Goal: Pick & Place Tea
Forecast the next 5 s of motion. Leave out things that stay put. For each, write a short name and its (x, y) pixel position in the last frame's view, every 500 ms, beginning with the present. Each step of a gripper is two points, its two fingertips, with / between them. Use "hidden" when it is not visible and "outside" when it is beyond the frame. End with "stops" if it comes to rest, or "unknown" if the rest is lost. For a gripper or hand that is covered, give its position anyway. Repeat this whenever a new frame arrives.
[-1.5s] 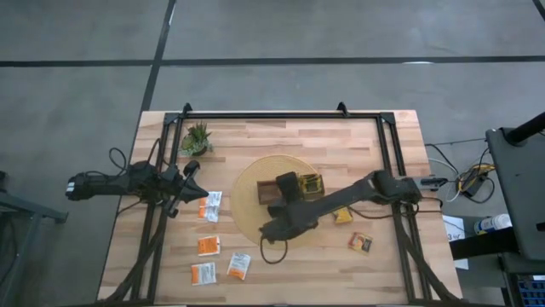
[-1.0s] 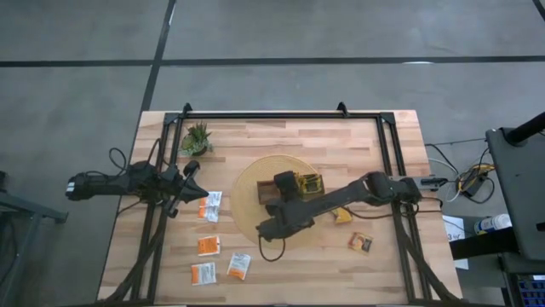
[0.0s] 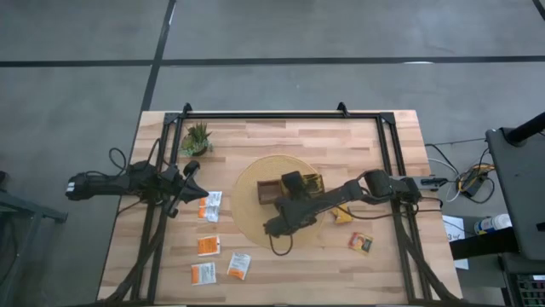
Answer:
robot's right gripper: (300, 181)/(300, 181) (294, 190)/(294, 190) (292, 194)/(291, 189) (286, 197)/(285, 187) (282, 205)/(281, 194) (291, 199)/(292, 189) (293, 195)/(294, 189) (293, 193)/(293, 190) (293, 192)/(294, 186) (294, 197)/(294, 194) (293, 194)/(293, 194)

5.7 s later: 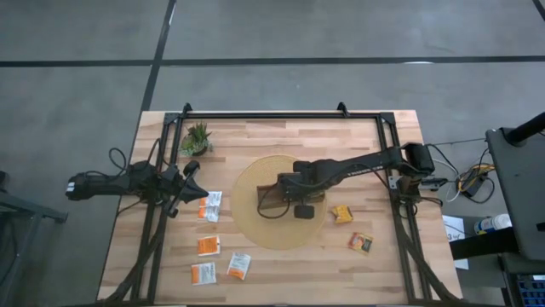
robot's right gripper: (296, 194)/(296, 194) (294, 194)/(294, 194) (295, 195)/(295, 195) (294, 196)/(294, 196) (294, 197)/(294, 197) (294, 199)/(294, 196) (300, 205)/(300, 195) (307, 221)/(307, 211) (311, 234)/(314, 225) (329, 229)/(331, 223) (339, 208)/(342, 204)

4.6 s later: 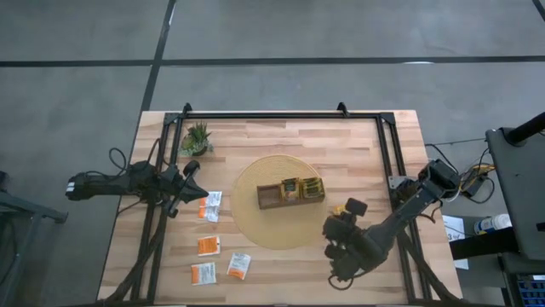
robot's right gripper: (332, 223)/(334, 217) (340, 203)/(343, 199) (348, 207)/(351, 204) (343, 223)/(346, 218) (341, 230)/(342, 223) (343, 226)/(345, 221) (344, 226)/(348, 219) (344, 225)/(350, 214) (345, 222)/(351, 213) (344, 220)/(347, 214) (343, 219)/(343, 219)

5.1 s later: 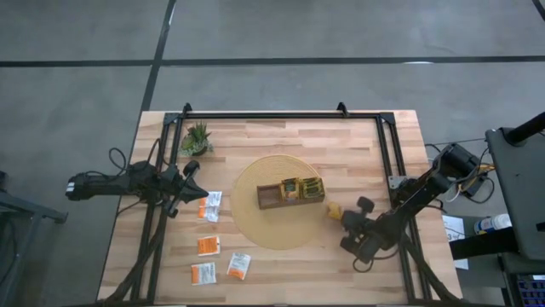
yellow tea packet: (335, 211) (324, 219) (328, 212) (328, 210) (328, 210) hidden hidden hidden (304, 202) (296, 193) (290, 187)
robot's right gripper: (341, 220)/(341, 220) (329, 219)/(329, 219) (325, 216)/(325, 216) (323, 214)/(325, 209) (320, 210)/(327, 201) (321, 211)/(327, 204) (324, 213)/(328, 207) (320, 215)/(320, 215) (305, 206)/(305, 206) (285, 209)/(285, 209) (285, 197)/(285, 197)

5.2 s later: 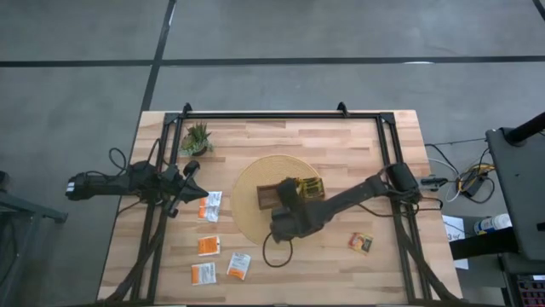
robot's right gripper: (284, 192)/(284, 192) (285, 190)/(285, 190) (285, 191)/(285, 190) (285, 193)/(284, 185) (286, 190)/(287, 180) (293, 204)/(293, 196) (291, 203)/(291, 203) (294, 194)/(294, 194) (292, 198)/(292, 198) (288, 196)/(288, 196) (285, 198)/(283, 191)

